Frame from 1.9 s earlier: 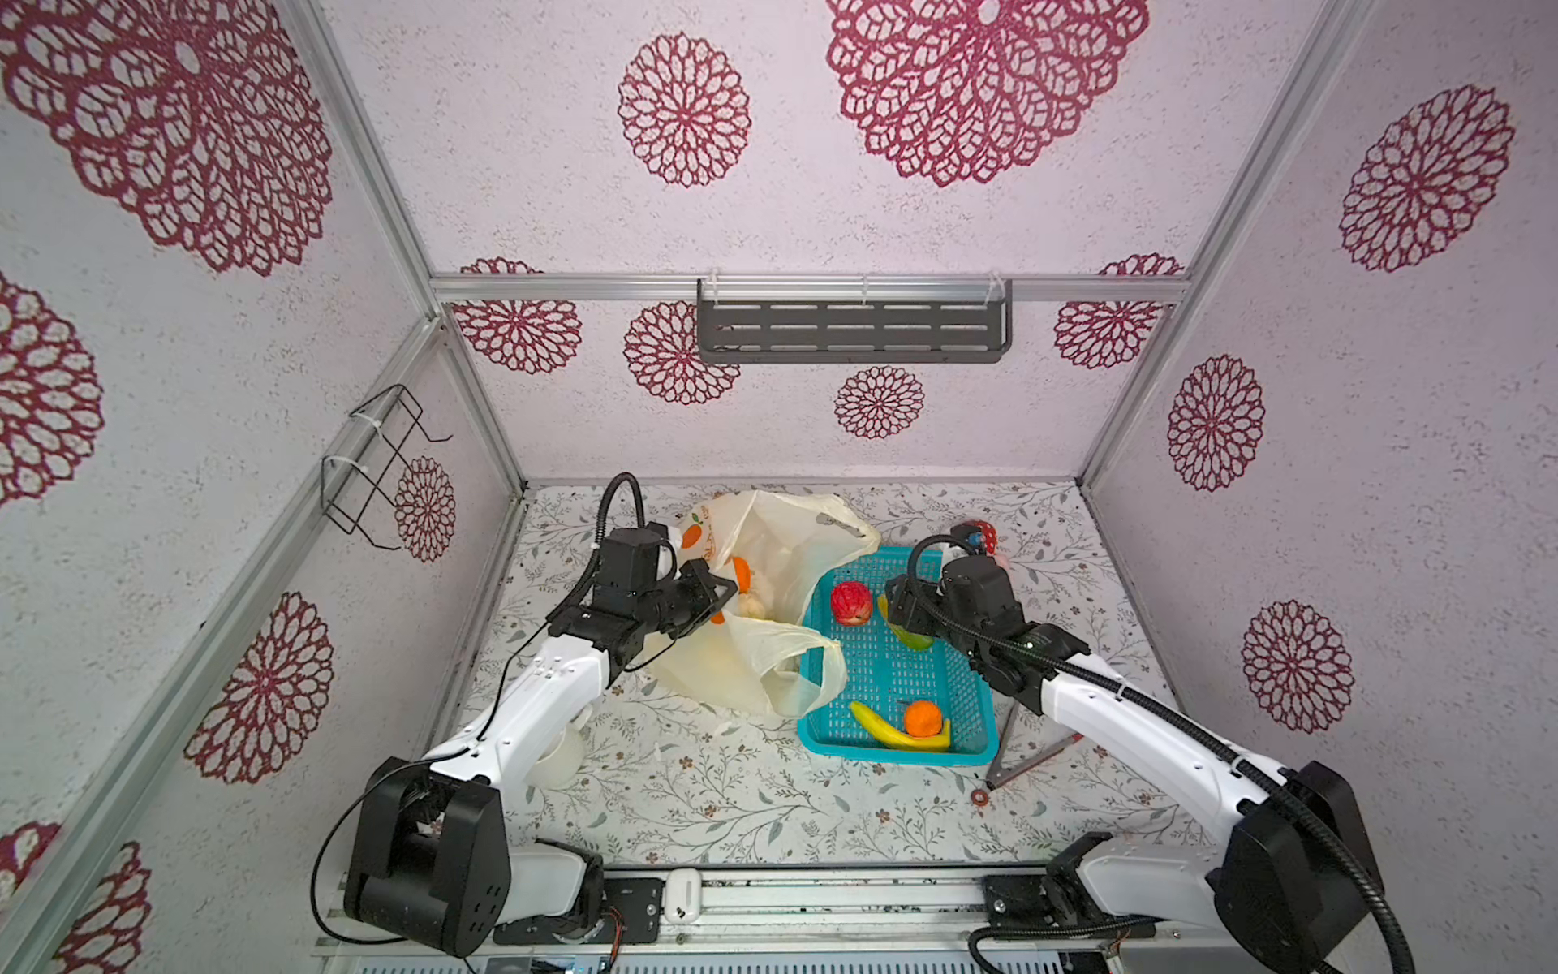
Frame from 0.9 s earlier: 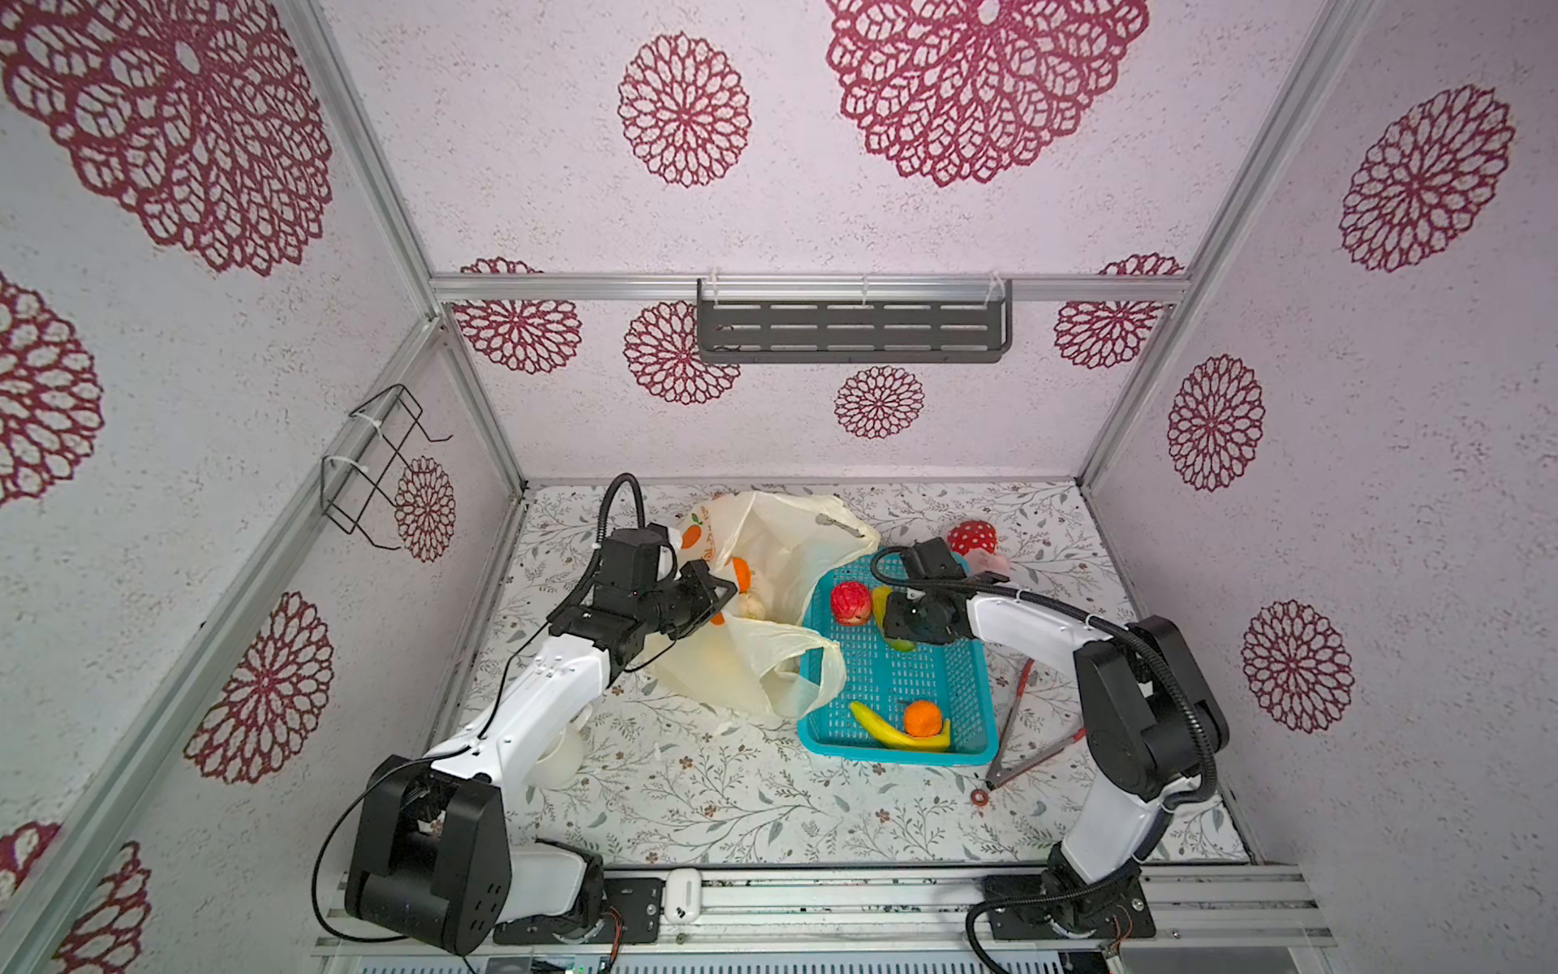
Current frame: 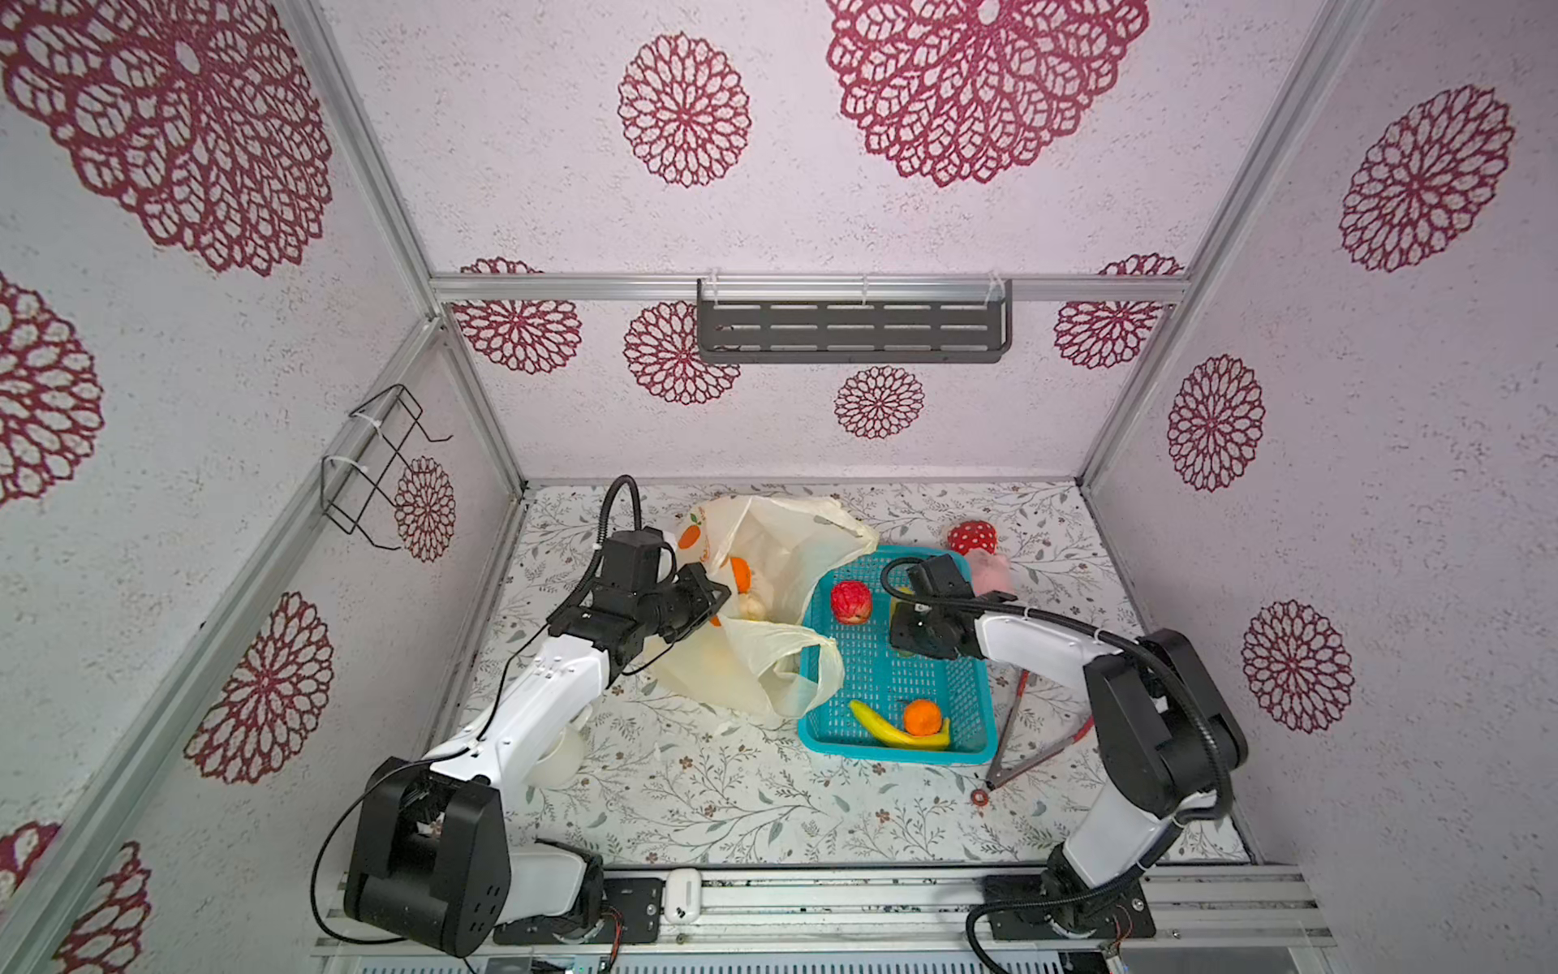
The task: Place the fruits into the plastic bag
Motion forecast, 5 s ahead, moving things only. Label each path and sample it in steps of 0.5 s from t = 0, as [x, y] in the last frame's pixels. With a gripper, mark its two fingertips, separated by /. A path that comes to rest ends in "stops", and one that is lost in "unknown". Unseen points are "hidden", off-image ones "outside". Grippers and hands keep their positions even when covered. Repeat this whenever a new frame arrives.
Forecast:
yellow-green mango: [906, 621] [853, 578] [798, 580] [768, 591] stops
red fruit: [850, 601] hidden hidden [847, 605] [847, 601] [846, 601] [837, 601] [828, 601] [796, 595] [767, 630] [768, 667]
robot's right gripper: [893, 628]/[911, 633] [858, 595]/[877, 594] [760, 603]/[776, 598] [764, 584]/[796, 582] [842, 588]/[876, 588] [841, 591]/[877, 600] [838, 595]/[863, 601] [884, 592]/[910, 597] [774, 593]/[799, 588] [748, 591]/[785, 586] [835, 586]/[887, 581]

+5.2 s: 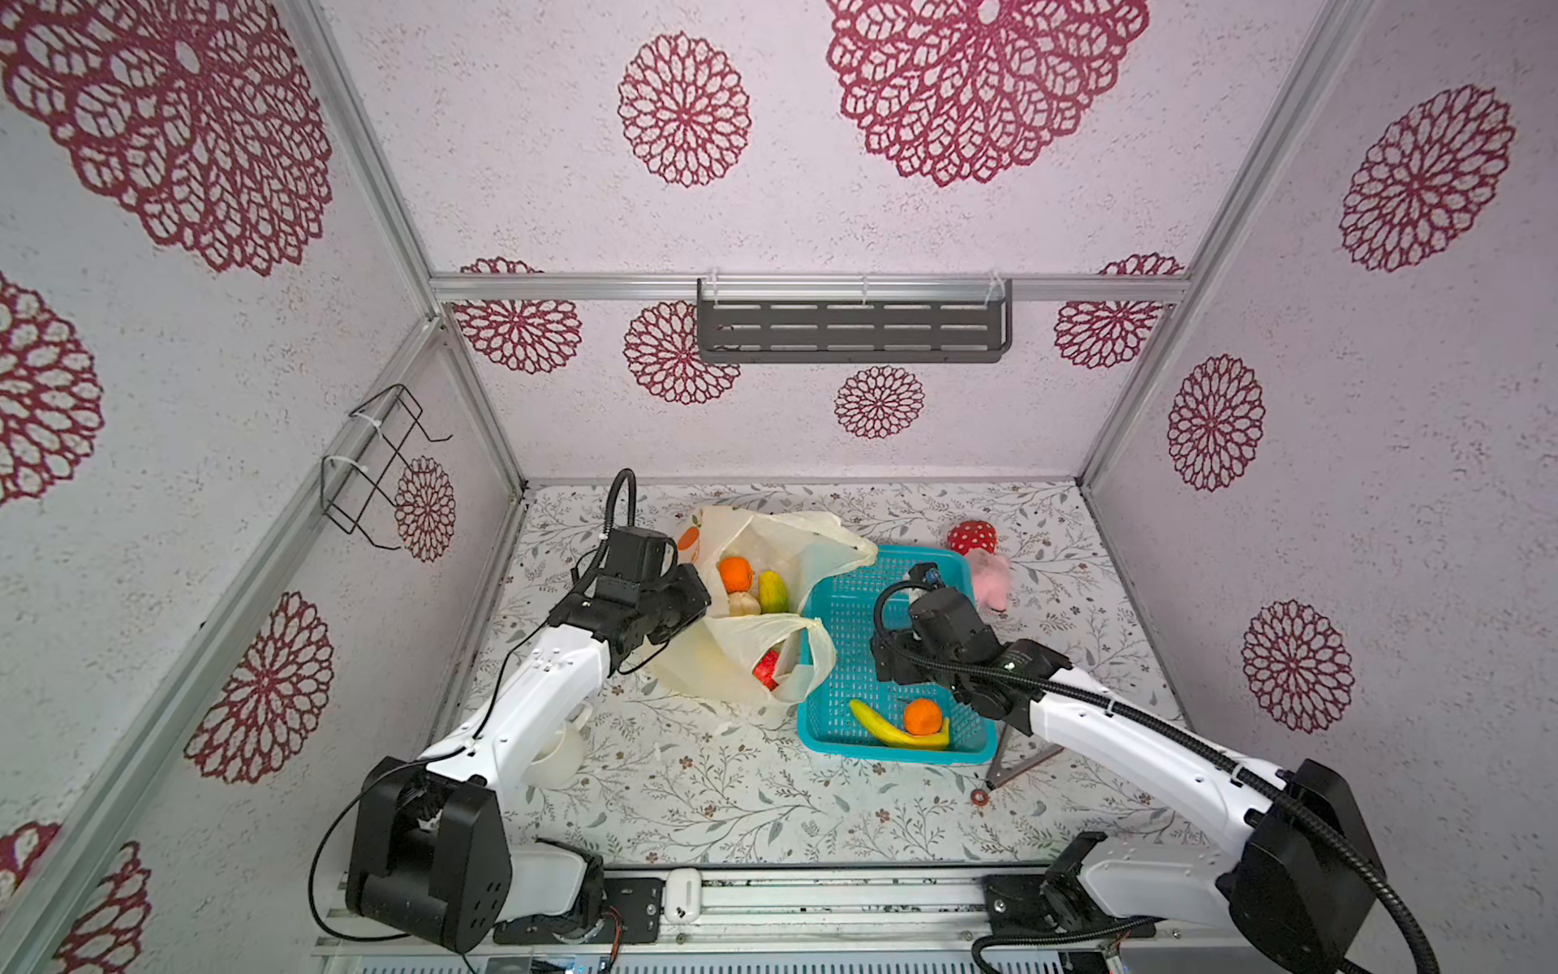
small orange: [923, 718] [923, 718] [923, 718] hidden hidden [769, 606] hidden hidden hidden hidden hidden
yellow banana: [896, 733] [896, 733] [896, 733] [896, 733] [896, 733] [896, 733] [896, 733] [896, 733] [900, 710] [866, 644] [790, 589]
robot's right gripper: [872, 642]/[926, 637] [890, 706]/[935, 696] [896, 707]/[925, 702] [824, 588]/[851, 584] [745, 563]/[773, 558] [771, 586]/[813, 576] [855, 651]/[900, 637] [859, 731]/[898, 719] [870, 708]/[884, 703] [844, 609]/[856, 607] [753, 558]/[765, 556]

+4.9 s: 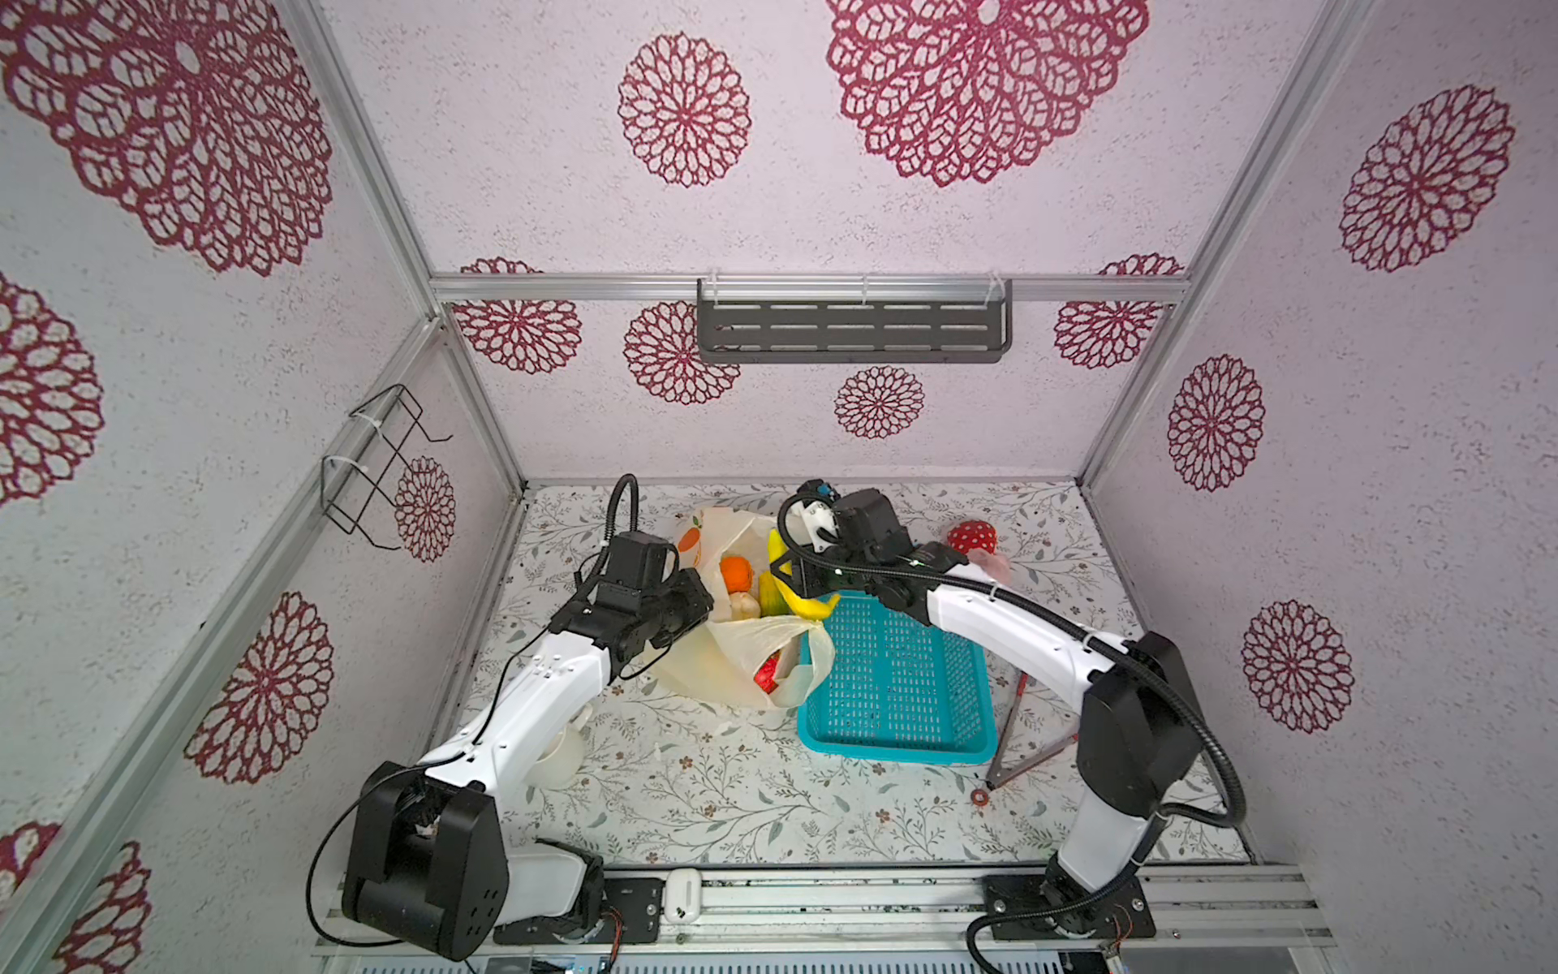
yellow banana: [794, 589] [781, 587] [769, 584] [760, 584] hidden hidden hidden hidden hidden hidden hidden
robot's left gripper: [711, 601]/[712, 600] [712, 600]/[713, 599] [713, 600]/[714, 599] [712, 601]/[714, 600] [712, 601]/[714, 600] [710, 600]/[711, 599] [708, 590]/[727, 577] [574, 585]/[639, 559] [496, 658]/[559, 621] [516, 642]/[576, 613] [522, 625]/[581, 603]
robot's right gripper: [772, 563]/[783, 560] [741, 553]/[754, 553] [734, 540]/[745, 545] [732, 539]/[742, 545] [723, 546]/[740, 560] [743, 551]/[773, 564] [869, 559]/[908, 569] [1035, 612]/[1103, 643] [1016, 625]/[1081, 643] [1029, 605]/[1093, 620] [1015, 611]/[1077, 622]

